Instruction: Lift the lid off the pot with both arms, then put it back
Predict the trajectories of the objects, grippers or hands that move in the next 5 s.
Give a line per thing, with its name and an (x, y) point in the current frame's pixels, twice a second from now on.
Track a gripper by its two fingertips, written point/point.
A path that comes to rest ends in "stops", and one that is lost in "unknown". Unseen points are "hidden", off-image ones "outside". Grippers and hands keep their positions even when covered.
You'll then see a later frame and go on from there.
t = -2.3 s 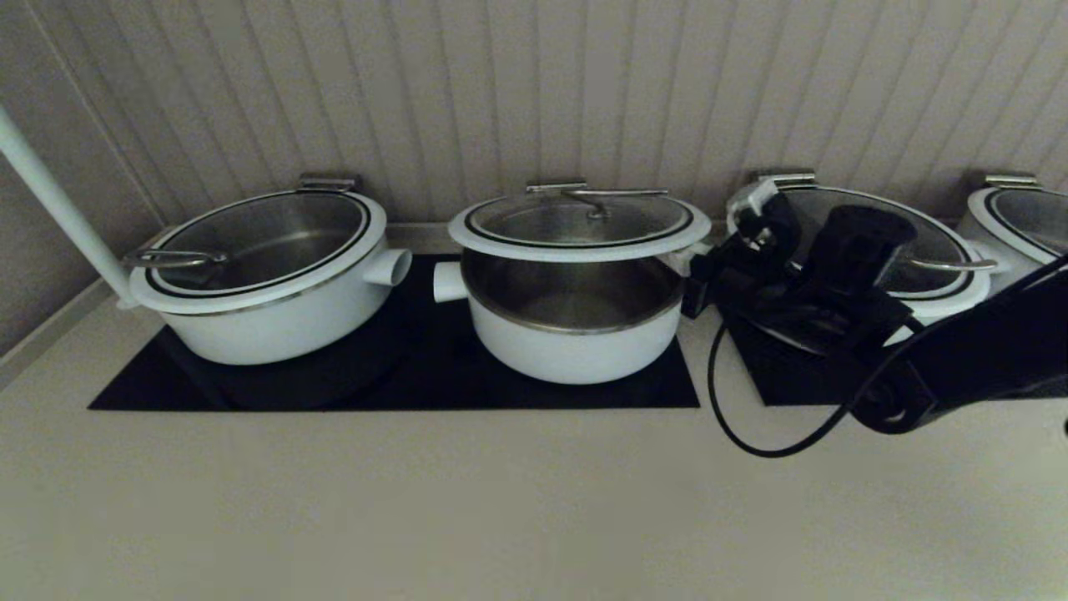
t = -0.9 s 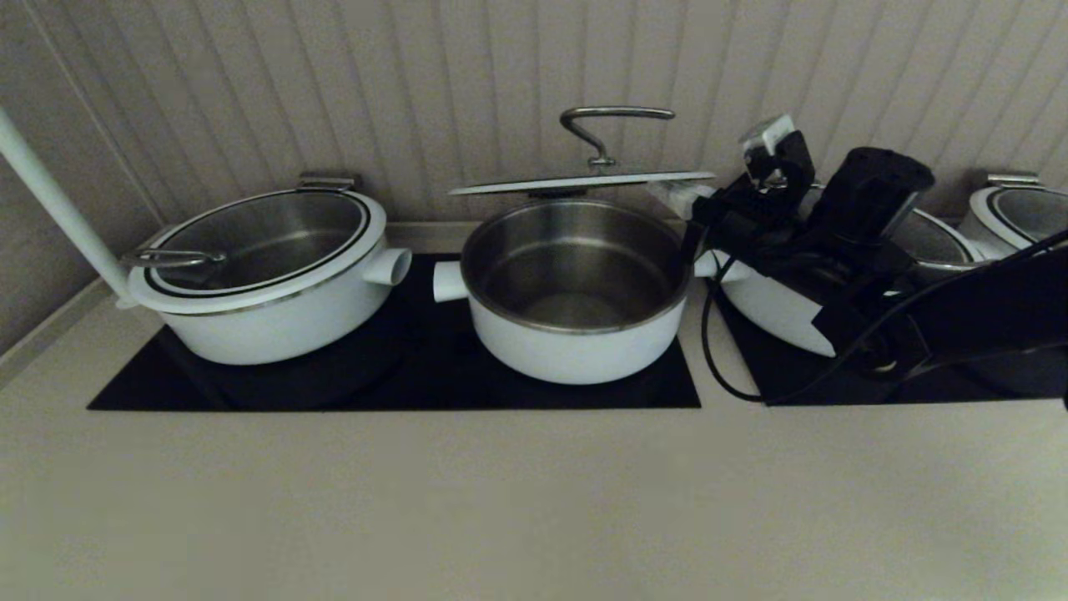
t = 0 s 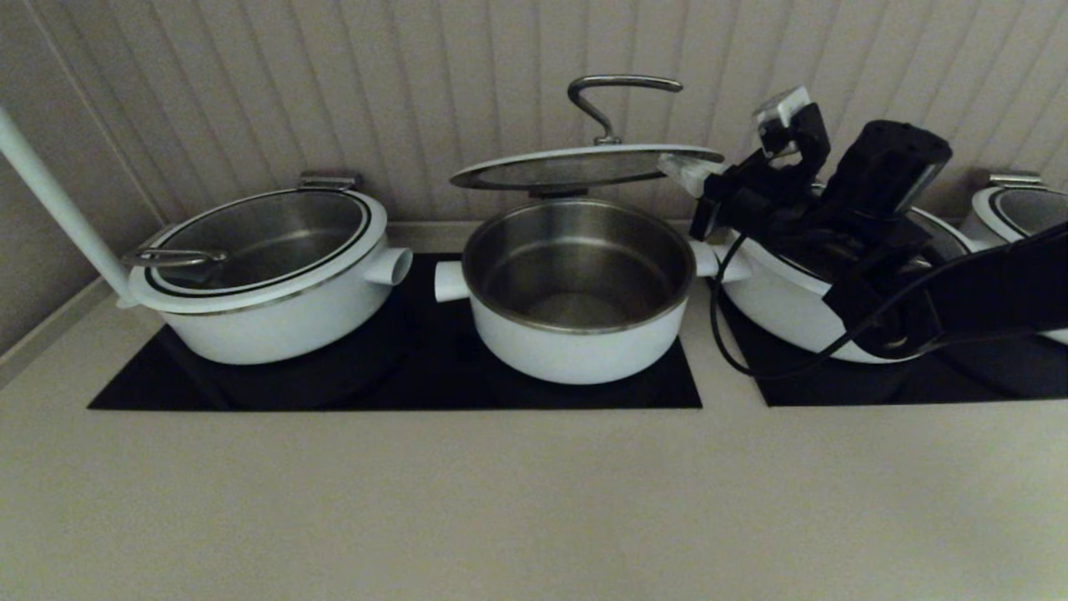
glass pot lid with white rim and metal handle: (587, 167) (589, 171) (584, 177) (584, 172) (582, 154) (580, 136) stops
robot's right gripper: (666, 151)/(668, 149) (674, 157)/(676, 155) (699, 170)/(701, 168) (701, 164)/(703, 163) (697, 138)/(699, 137) (696, 116)/(698, 115) (692, 98)/(694, 97) (691, 101)/(693, 100) (700, 123)/(702, 121) (736, 129)/(739, 128) (808, 130)/(811, 129)

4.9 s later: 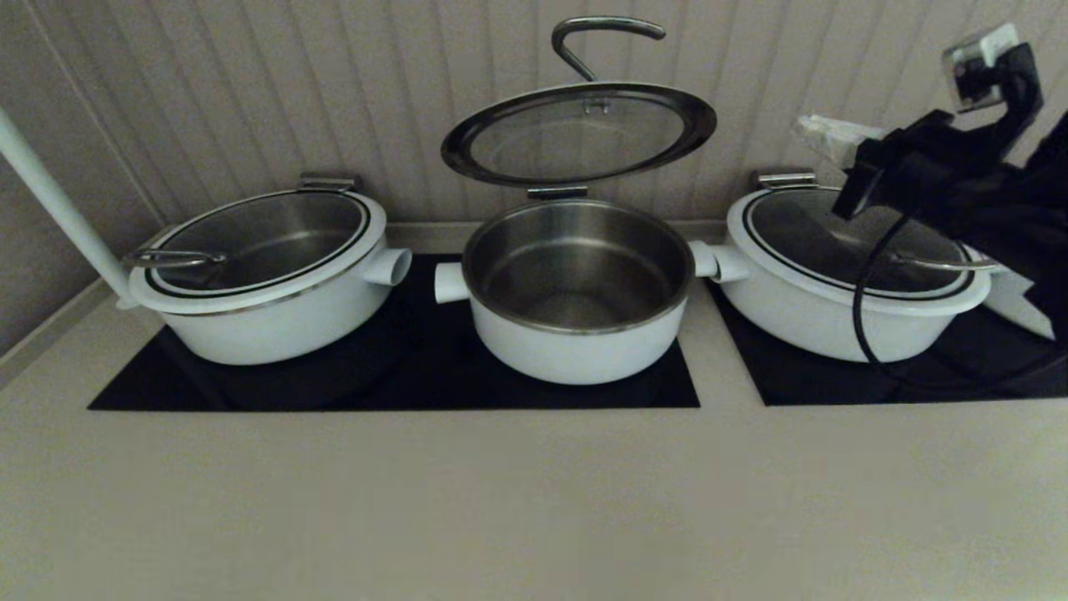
glass pot lid with white rim and metal handle: (579, 134) (579, 134) (579, 134) (579, 134) (579, 134) (579, 134) (579, 135) (578, 138) (578, 141) (580, 160) (581, 171)
robot's right gripper: (788, 127)/(791, 125) (876, 128)/(879, 126) (896, 114)/(899, 112) (937, 68)/(941, 66) (912, 37)/(915, 35) (828, 63)/(830, 61) (771, 47)/(773, 45) (704, 62)/(706, 60) (675, 83)/(677, 81) (655, 111)/(656, 109) (660, 130)/(662, 128)

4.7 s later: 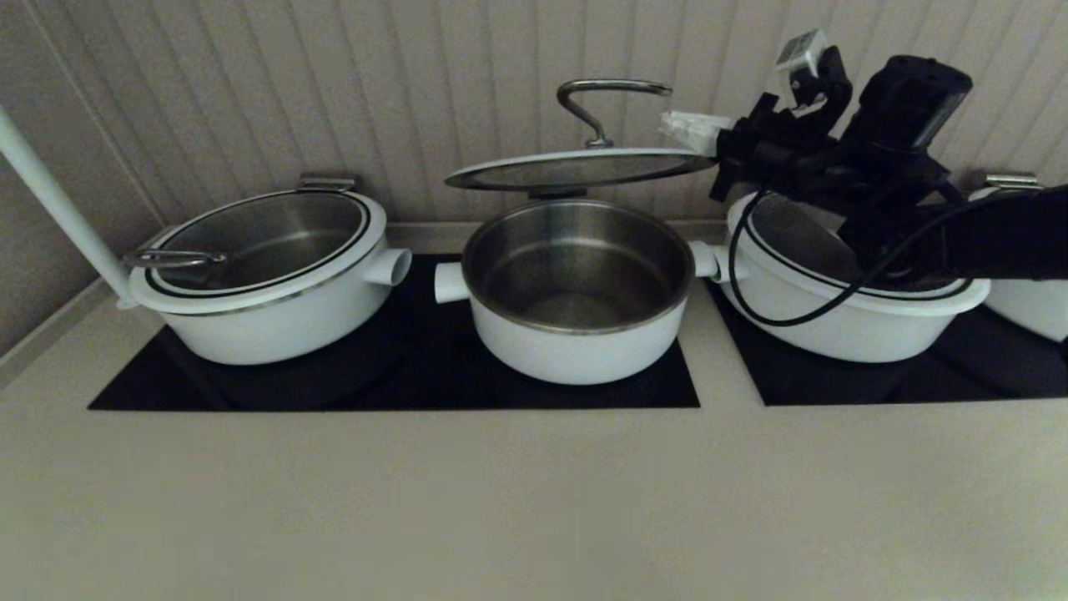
glass pot lid with white rim and metal handle: (581, 169) (581, 172) (581, 174) (581, 174) (581, 174) (581, 174) (581, 174) (579, 195) (577, 210) (577, 223) (577, 235)
robot's right gripper: (654, 118)/(656, 116) (664, 136)/(666, 134) (683, 146)/(684, 144) (689, 168)/(691, 166) (696, 164)/(698, 162) (712, 149)/(714, 148) (694, 145)/(696, 143) (686, 176)/(688, 175) (686, 200)/(687, 199) (685, 221)/(686, 220) (668, 239)/(670, 237)

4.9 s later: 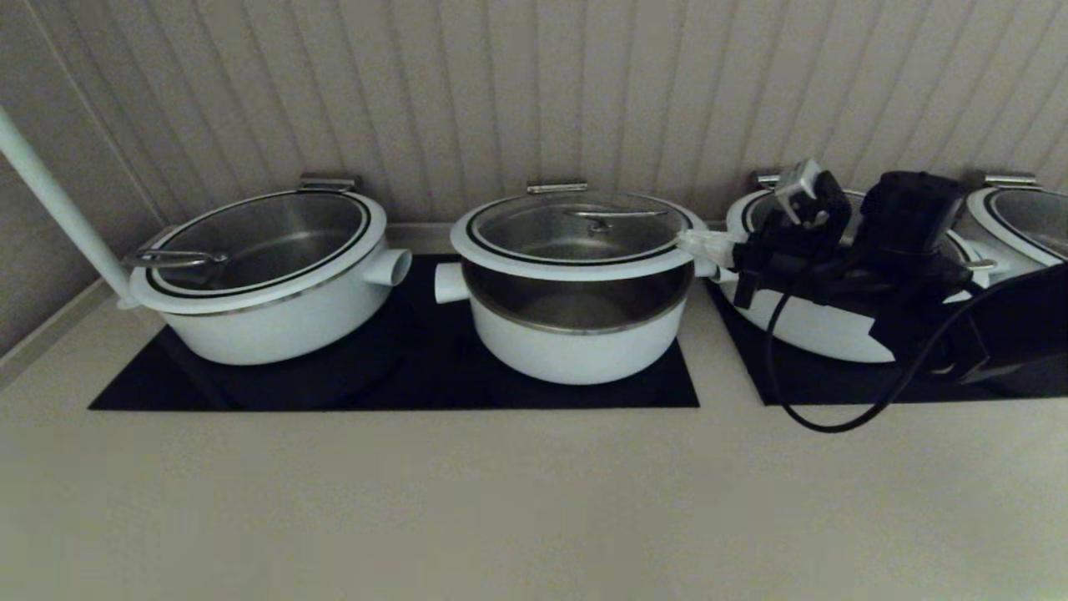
glass pot lid with white rim and metal handle: (577, 234) (577, 247) (577, 260) stops
robot's right gripper: (672, 236)/(673, 235) (652, 256)/(654, 254) (651, 288)/(652, 286) (651, 306)/(653, 304) (659, 310)/(661, 308) (705, 286)/(706, 284) (836, 226)/(838, 225) (1007, 284)/(1010, 282) outside outside outside

